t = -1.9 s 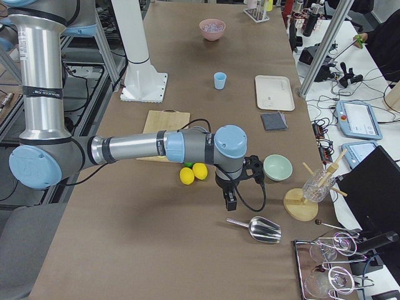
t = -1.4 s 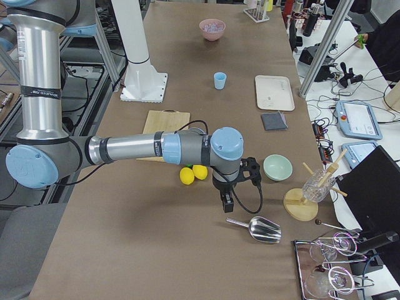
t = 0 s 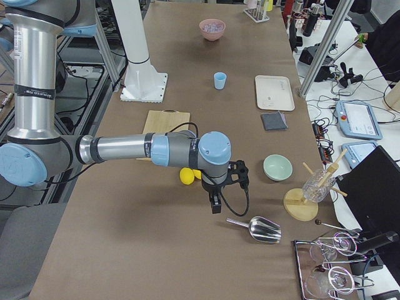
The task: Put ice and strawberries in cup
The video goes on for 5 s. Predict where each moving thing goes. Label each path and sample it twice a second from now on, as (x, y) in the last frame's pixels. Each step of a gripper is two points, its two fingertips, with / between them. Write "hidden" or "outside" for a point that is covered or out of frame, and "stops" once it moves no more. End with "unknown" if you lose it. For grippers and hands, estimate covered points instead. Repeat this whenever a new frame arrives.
robot's left gripper: outside outside outside outside/(221, 1) (224, 2)/(218, 7) (221, 16)/(214, 20) (219, 22)/(211, 25) (217, 25)/(210, 27) stops
robot's right gripper: (211, 186)/(215, 209) (206, 187)/(209, 209) (204, 187)/(207, 209) (203, 186)/(206, 209) (203, 185)/(206, 208) (203, 184)/(206, 207) (201, 184)/(205, 206) (200, 184)/(203, 207) stops

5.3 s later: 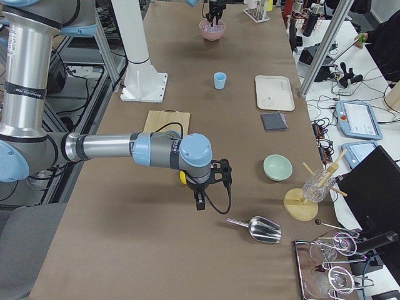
clear ice cube: (214, 26) (215, 25) (216, 23) (219, 20) (223, 20) (221, 35) (219, 51) (219, 65) (219, 73) hidden hidden
robot's left gripper: (216, 27)/(211, 29) (215, 28)/(212, 29) (215, 27)/(213, 28) (218, 22)/(216, 23) (226, 17)/(224, 18) (227, 30)/(226, 32) (221, 51)/(220, 52) (218, 68)/(218, 70) (220, 73)/(219, 75) (222, 67)/(220, 73) (229, 49)/(223, 55)

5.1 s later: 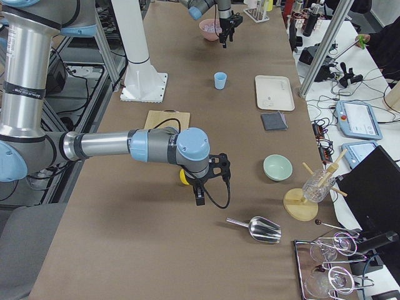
robot's left gripper: (230, 44)/(224, 50) (230, 27)/(222, 33) (222, 21)/(213, 26) (221, 19)/(213, 23) (221, 20)/(213, 24) (219, 21)/(211, 25) (218, 22)/(210, 26) (216, 23)/(208, 26) (214, 24)/(207, 27) stops

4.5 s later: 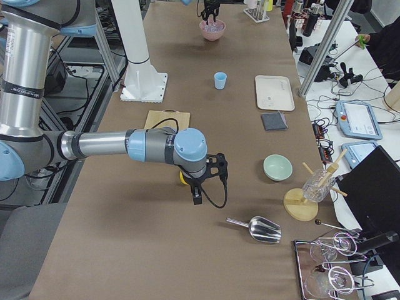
clear ice cube: (211, 26) (211, 26) (211, 26) (211, 25) (212, 23) (214, 27) (219, 37) (220, 51) (218, 65) (218, 73) hidden
robot's left gripper: (213, 25)/(207, 27) (213, 25)/(207, 27) (213, 26)/(207, 28) (211, 27)/(209, 28) (212, 26)/(209, 27) (215, 23)/(213, 23) (223, 31)/(221, 32) (220, 52)/(218, 53) (219, 65)/(217, 66) (219, 74)/(217, 76) (220, 74)/(217, 78)

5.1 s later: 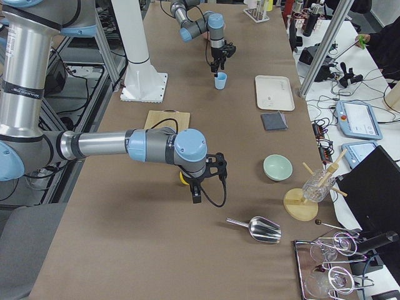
robot's left gripper: (222, 72)/(216, 78) (230, 58)/(225, 66) (231, 38)/(226, 45) (221, 24)/(216, 30) (214, 19)/(209, 25) (213, 20)/(208, 26) (211, 24)/(206, 30) (210, 26)/(205, 31) stops

